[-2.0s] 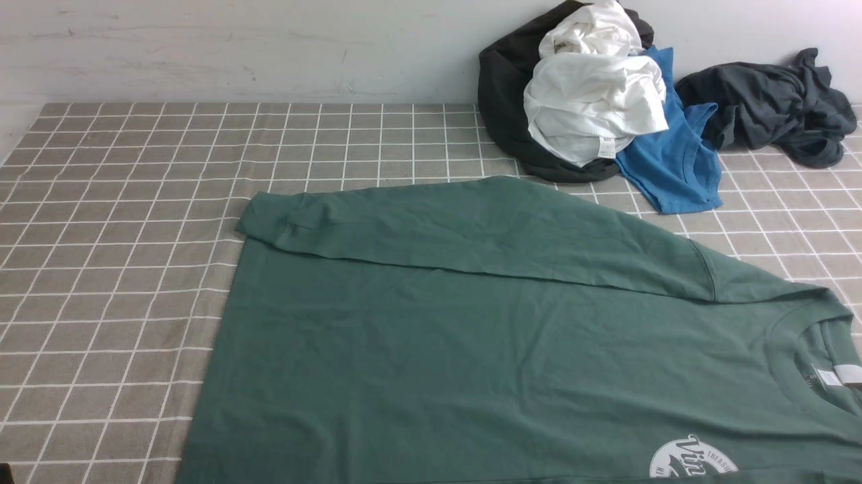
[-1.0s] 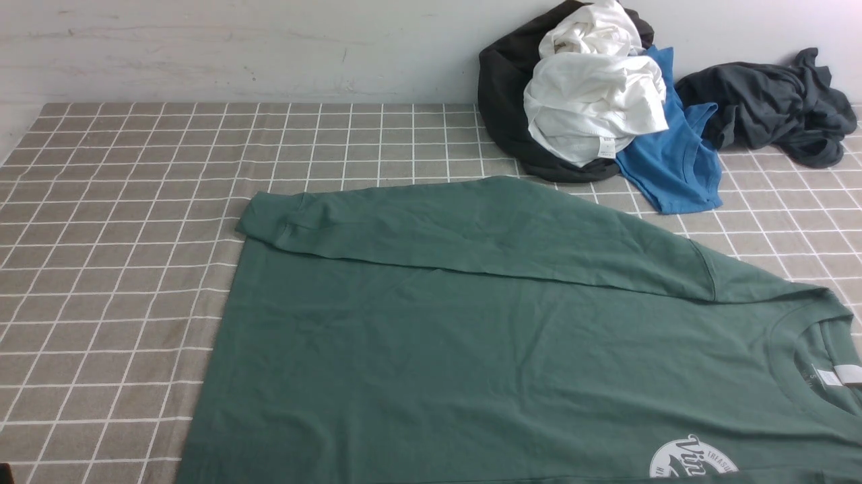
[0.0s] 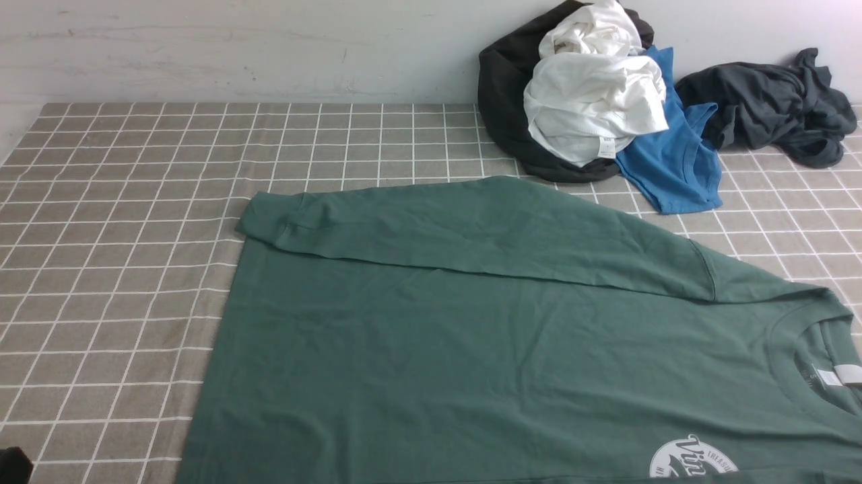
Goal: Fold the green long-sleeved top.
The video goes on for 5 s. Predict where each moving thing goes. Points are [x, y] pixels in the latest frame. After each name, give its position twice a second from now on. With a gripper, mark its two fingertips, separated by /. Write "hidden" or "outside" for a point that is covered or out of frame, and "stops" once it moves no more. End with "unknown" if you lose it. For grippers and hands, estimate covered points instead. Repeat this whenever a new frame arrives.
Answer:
robot's left gripper: [17, 466]/[17, 466] [46, 435]/[46, 435] [55, 413]/[55, 413] [58, 462]/[62, 464] outside outside outside [268, 339]/[270, 341] [272, 294]/[273, 296] [250, 248]/[288, 268] [247, 198]/[291, 211]
robot's right gripper: outside outside outside [853, 306]/[853, 306] outside outside outside [751, 469]/[751, 469] [779, 457]/[779, 457] [774, 435]/[774, 435] [775, 421]/[775, 421]

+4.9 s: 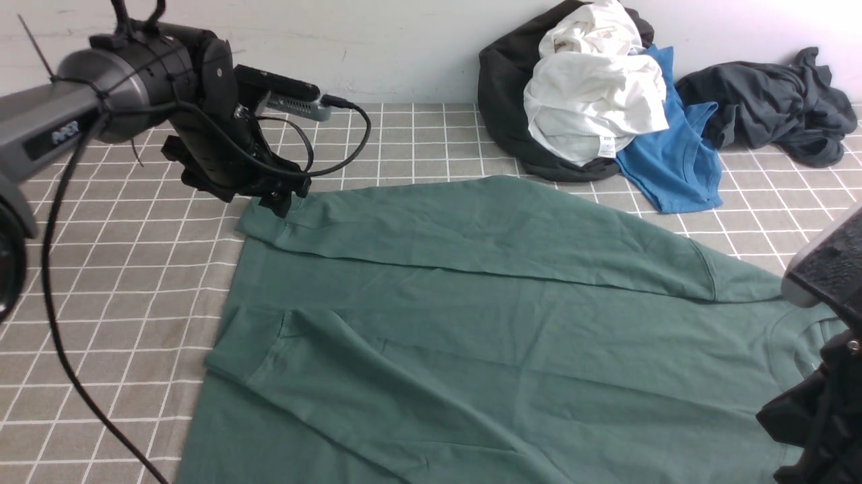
robot's left gripper: [240, 195]/[285, 208] [277, 231]/[299, 237] [279, 227]/[281, 228] [225, 263]/[227, 263] [210, 432]/[218, 434] [184, 453]/[229, 479] outside outside outside outside outside
robot's right gripper: [776, 423]/[776, 423] [778, 420]/[778, 420] [778, 419]/[778, 419] [808, 436]/[808, 436] [832, 431]/[832, 431] [848, 473]/[848, 473] outside stops

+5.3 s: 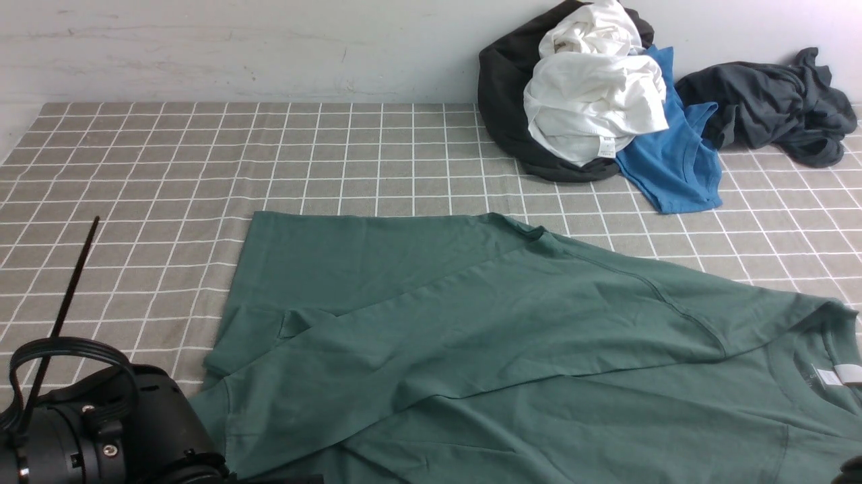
green long-sleeved top: [498, 368] [498, 368] [498, 368] [498, 368] [498, 368] [498, 368] [498, 368] [498, 368] [498, 368] [493, 359] [477, 318]
robot's left gripper: outside outside outside outside outside outside outside outside outside [202, 474]/[202, 476] [214, 220]/[216, 222]
robot's right gripper: outside/[860, 483] outside outside outside/[768, 455] outside/[780, 439] outside/[778, 442] outside/[773, 452] outside outside [765, 426]/[765, 424] [688, 255]/[688, 254]

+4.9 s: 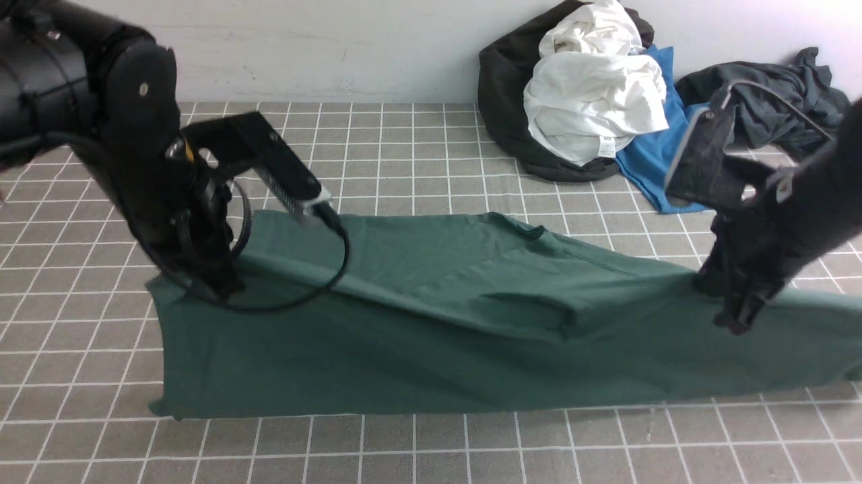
green long-sleeved top: [474, 327] [484, 293] [491, 294] [497, 297] [496, 297] [494, 296] [493, 296] [490, 296] [488, 296] [594, 273] [545, 288]
robot's left gripper: [203, 266]/[205, 268] [240, 193]/[241, 195] [234, 191]/[261, 213] [261, 227]/[269, 232] [268, 238]/[268, 238] [254, 284]/[254, 284] [281, 332]/[281, 332] [284, 357]/[284, 357] [282, 356]/[282, 356] [198, 221]/[198, 221] [133, 175]/[133, 175]
robot's right gripper: [706, 288]/[706, 286] [652, 230]/[653, 229] [633, 211]/[658, 194] [514, 286]/[531, 273] [604, 157]/[625, 150] [761, 187]/[787, 184] [836, 249]/outside [793, 334]/[853, 339] [806, 320]/[816, 321] outside [469, 173]/[472, 173]

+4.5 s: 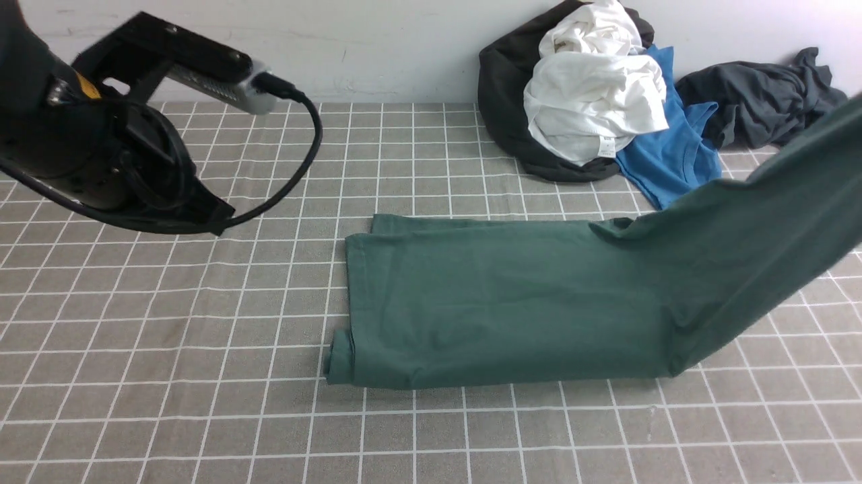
green long-sleeved top: [602, 272] [541, 290] [493, 304] stops
robot's left gripper: [193, 215]/[193, 215] [128, 172]/[128, 172] [95, 179]/[95, 180] [97, 182]/[97, 182] [128, 213]/[128, 213] [26, 388]/[26, 388] [18, 430]/[18, 430] stops
robot's right gripper: outside [452, 185]/[455, 184] [337, 274]/[363, 263] [402, 273]/[444, 247] [395, 251]/[437, 219] [521, 171]/[559, 143] [778, 206]/[779, 206] outside [858, 250]/[858, 250] outside outside

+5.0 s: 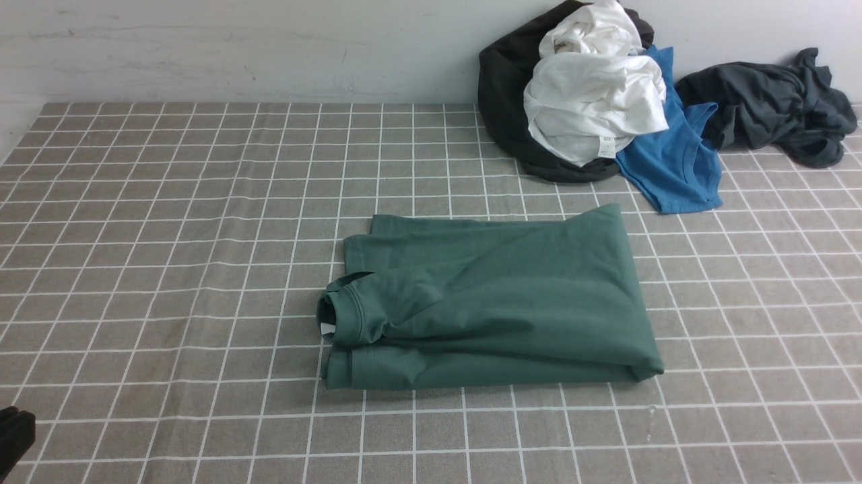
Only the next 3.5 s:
robot's left gripper: [19, 431]/[19, 431] [19, 432]/[19, 432] [19, 432]/[19, 432] [16, 414]/[16, 414] [5, 482]/[5, 482] stops

